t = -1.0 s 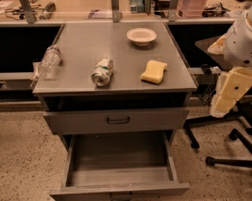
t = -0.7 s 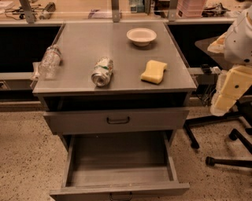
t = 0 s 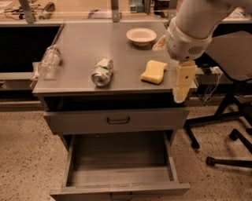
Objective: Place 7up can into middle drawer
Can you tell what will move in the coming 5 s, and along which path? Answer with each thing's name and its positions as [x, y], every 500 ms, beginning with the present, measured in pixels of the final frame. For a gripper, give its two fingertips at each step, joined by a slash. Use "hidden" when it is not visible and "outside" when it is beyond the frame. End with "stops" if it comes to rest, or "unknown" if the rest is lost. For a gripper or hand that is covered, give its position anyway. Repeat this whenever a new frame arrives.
silver and green 7up can: [102, 71] [102, 71] [102, 71] [102, 71] [102, 71] [102, 71] [102, 71] [103, 71] [104, 71] [105, 73] [107, 74]
robot gripper with yellow fingers: [153, 49]/[178, 102] [148, 52]/[177, 103] [137, 54]/[173, 99] [122, 56]/[168, 93] [108, 57]/[163, 87] [100, 50]/[156, 69] [90, 52]/[143, 63] [86, 59]/[130, 65] [95, 70]/[116, 72] [95, 71]/[115, 75] [98, 71]/[118, 77]

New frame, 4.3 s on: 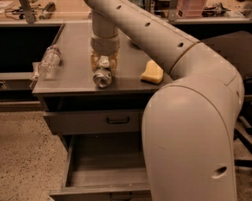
silver and green 7up can: [104, 73] [107, 74] [109, 74] [111, 76] [114, 80] [118, 91] [123, 111] [129, 127] [130, 125] [132, 151] [130, 161]
robot gripper with yellow fingers: [94, 71]/[114, 75] [97, 71]/[117, 77] [101, 71]/[120, 78] [103, 72]/[122, 80] [108, 74]/[124, 86] [113, 86]/[126, 98] [121, 107]/[129, 120] [128, 122]/[133, 136] [130, 121]/[133, 135] [132, 148]/[133, 160] [131, 158]/[131, 169]

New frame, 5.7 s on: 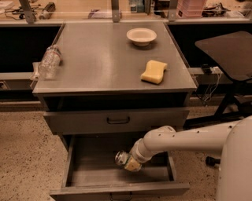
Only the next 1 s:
silver and green 7up can: [128, 161] [129, 159] [128, 155]
robot gripper with yellow fingers: [129, 158]/[128, 170] [129, 156]/[129, 167] [128, 151]/[129, 163]

